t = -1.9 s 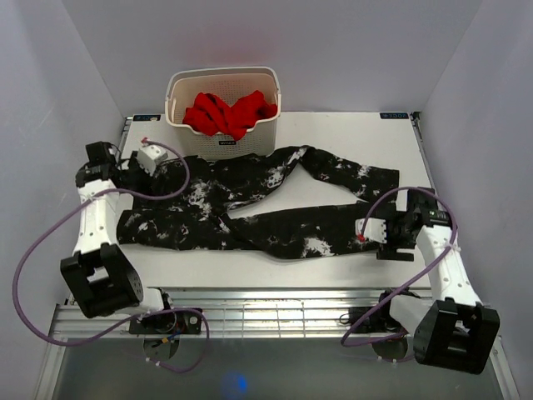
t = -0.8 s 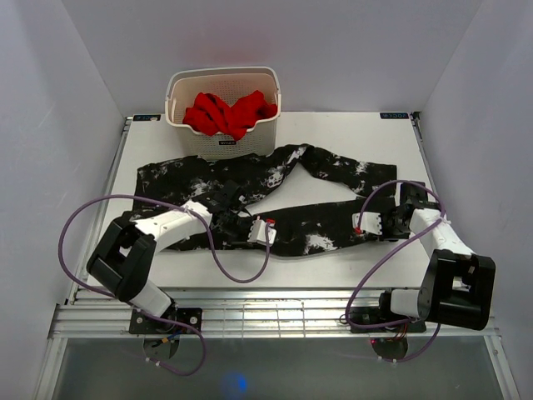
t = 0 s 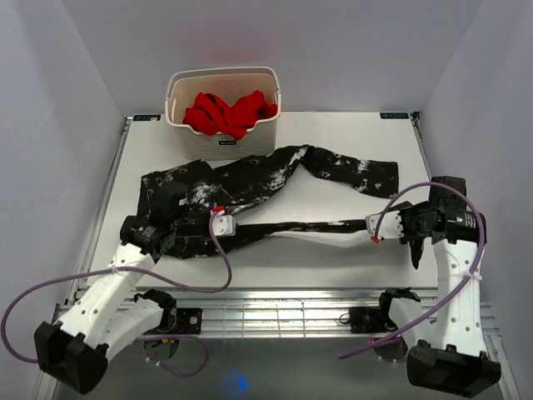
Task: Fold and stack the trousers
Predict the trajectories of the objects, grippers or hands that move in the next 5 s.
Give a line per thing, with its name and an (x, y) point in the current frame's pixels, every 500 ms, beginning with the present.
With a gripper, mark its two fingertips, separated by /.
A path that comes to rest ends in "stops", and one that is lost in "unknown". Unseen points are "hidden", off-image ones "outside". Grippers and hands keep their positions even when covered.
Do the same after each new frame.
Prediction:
black and white tie-dye trousers: (252, 199) (260, 207) (259, 211) (251, 216) (251, 216) (252, 215) (253, 217) (253, 219) (252, 222) stops
robot's left gripper: (238, 226)/(238, 226) (252, 193)/(254, 198) (177, 173)/(190, 183) (154, 236)/(164, 238) (136, 204)/(147, 209) (157, 197)/(167, 203) (160, 213)/(162, 214) (161, 220)/(168, 224) (165, 220)/(173, 224) (166, 221)/(174, 224) (161, 216)/(168, 217)
robot's right gripper: (411, 218)/(411, 218) (396, 209)/(395, 197) (396, 216)/(401, 197) (396, 255)/(399, 241) (398, 229)/(404, 211) (385, 192)/(394, 179) (413, 203)/(422, 191) (410, 175)/(424, 157) (388, 167)/(399, 153) (384, 162)/(384, 162) (410, 168)/(410, 168)

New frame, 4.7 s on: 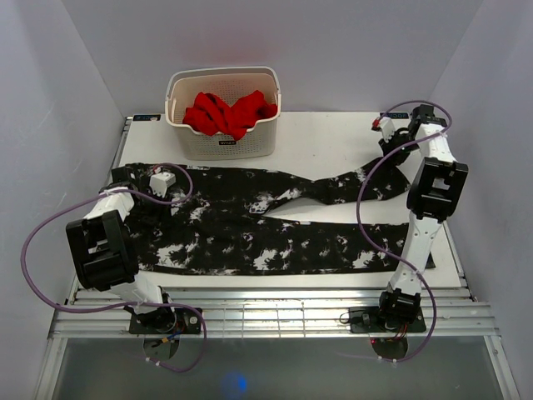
black and white tie-dye trousers: (252, 223) (254, 225) (256, 227) (256, 224) (258, 224) (261, 225) stops
robot's left gripper: (166, 220)/(173, 224) (155, 217)/(161, 218) (154, 220)/(159, 221) (154, 222)/(161, 223) (145, 225)/(156, 229) (158, 250)/(167, 253) (161, 224)/(170, 228) (144, 158)/(153, 160) (137, 170)/(145, 175) (140, 178)/(147, 182) (145, 178)/(146, 179)
robot's right gripper: (385, 163)/(385, 163) (423, 213)/(423, 213) (422, 208)/(422, 208) (427, 194)/(429, 180) (421, 199)/(430, 177) (410, 256)/(416, 243) (422, 234)/(430, 221) (399, 178)/(410, 161) (409, 188)/(417, 168) (408, 186)/(409, 182) (408, 181)/(408, 181)

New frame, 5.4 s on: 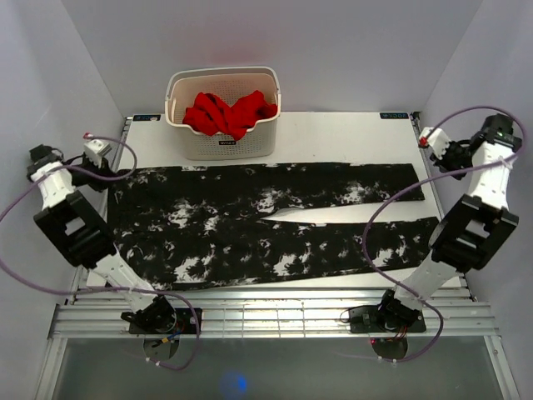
black and white tie-dye trousers: (252, 225) (253, 229) (253, 228) (253, 228) (254, 229) (257, 232) (259, 234) (259, 233) (260, 231) (263, 244) (266, 258)
robot's left gripper: (119, 176)/(120, 177) (126, 219)/(127, 220) (126, 204)/(127, 205) (127, 200)/(128, 201) (122, 194)/(123, 195) (132, 190)/(133, 192) (134, 186)/(135, 188) (135, 186)/(136, 188) (133, 181)/(134, 182) (110, 191)/(112, 193) (132, 259)/(133, 260)
robot's right gripper: (440, 171)/(440, 171) (424, 221)/(435, 198) (395, 163)/(406, 145) (377, 161)/(389, 144) (381, 164)/(383, 160) (403, 182)/(403, 182) (403, 184)/(414, 169) (399, 180)/(409, 169) (404, 176)/(404, 176) (440, 196)/(440, 196) (432, 253)/(432, 253)

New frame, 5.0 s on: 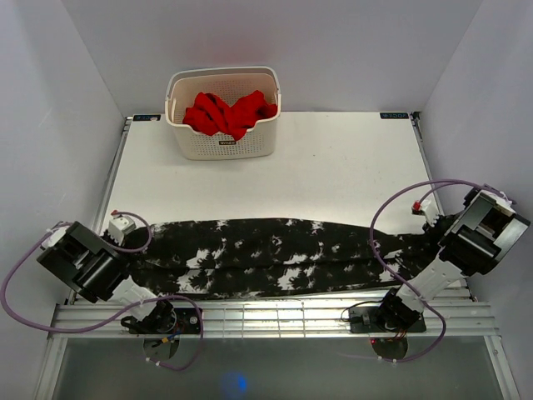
black and white tie-dye trousers: (266, 258) (261, 221) (275, 213) (263, 231) (263, 231) (264, 232) (266, 238) (267, 242) (266, 241) (259, 239) (258, 238)
robot's left gripper: (132, 258)/(134, 259) (134, 213)/(135, 213) (120, 178)/(121, 179) (129, 234)/(131, 235) (122, 215)/(123, 216) (119, 228)/(120, 229) (104, 222)/(120, 241) (97, 206)/(110, 219) (147, 256)/(150, 258) (133, 249)/(137, 250) (131, 205)/(142, 211)
robot's right gripper: (432, 253)/(432, 253) (423, 221)/(423, 221) (436, 182)/(436, 182) (433, 240)/(433, 240) (436, 215)/(436, 215) (440, 237)/(440, 237) (456, 243)/(468, 218) (429, 212)/(437, 184) (383, 263)/(386, 244) (394, 214)/(403, 196) (346, 196)/(354, 180)

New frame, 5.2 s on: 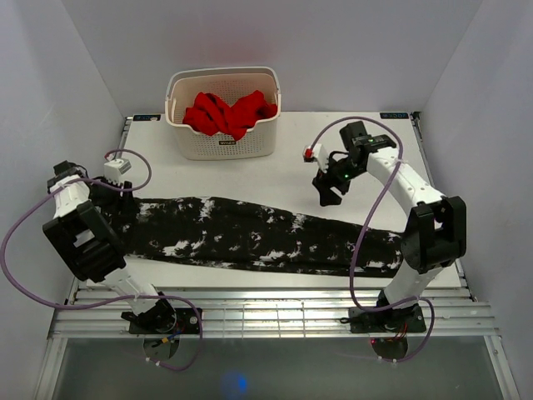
black and white tie-dye trousers: (258, 238) (258, 238) (256, 239) (249, 242) stops
robot's left gripper: (128, 206)/(140, 210) (171, 197)/(181, 207) (193, 191)/(202, 201) (190, 221)/(198, 232) (189, 218)/(199, 230) (188, 212)/(198, 224) (188, 210)/(199, 222) (194, 207)/(205, 216) (195, 208)/(205, 218) (184, 186)/(195, 193) (190, 240)/(194, 256)
robot's right gripper: (322, 204)/(327, 188) (297, 191)/(303, 176) (274, 211)/(280, 197) (410, 212)/(435, 206) (419, 247)/(441, 250) (416, 253)/(432, 256) (415, 222)/(415, 222) (344, 247)/(344, 247) (398, 244)/(398, 244) (318, 204)/(318, 204) (373, 186)/(373, 186)

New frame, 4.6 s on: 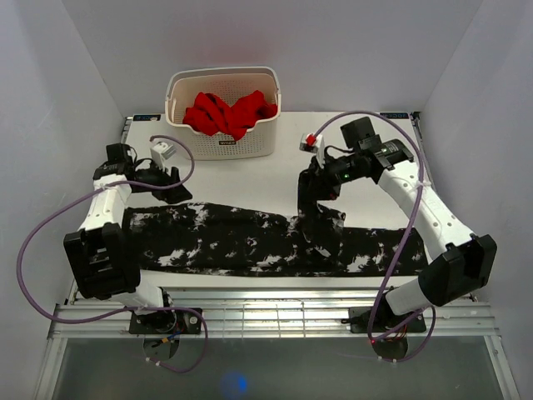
black and white tie-dye trousers: (250, 239) (249, 241) (248, 242) (248, 242) (253, 237) (259, 232) (244, 243) (242, 243) stops
robot's left gripper: (182, 188)/(193, 196) (194, 248)/(196, 264) (196, 257)/(197, 266) (196, 248)/(196, 248) (184, 208)/(184, 208) (175, 186)/(175, 186) (173, 259)/(173, 259) (172, 258)/(172, 258) (171, 256)/(171, 256) stops
robot's right gripper: (305, 198)/(305, 198) (386, 198)/(386, 198) (421, 235)/(421, 235) (428, 237)/(428, 237) (430, 225)/(430, 225) (425, 202)/(425, 202) (412, 266)/(412, 266) (413, 271)/(427, 268) (412, 256)/(423, 255) (408, 253)/(417, 253) (398, 262)/(408, 262)

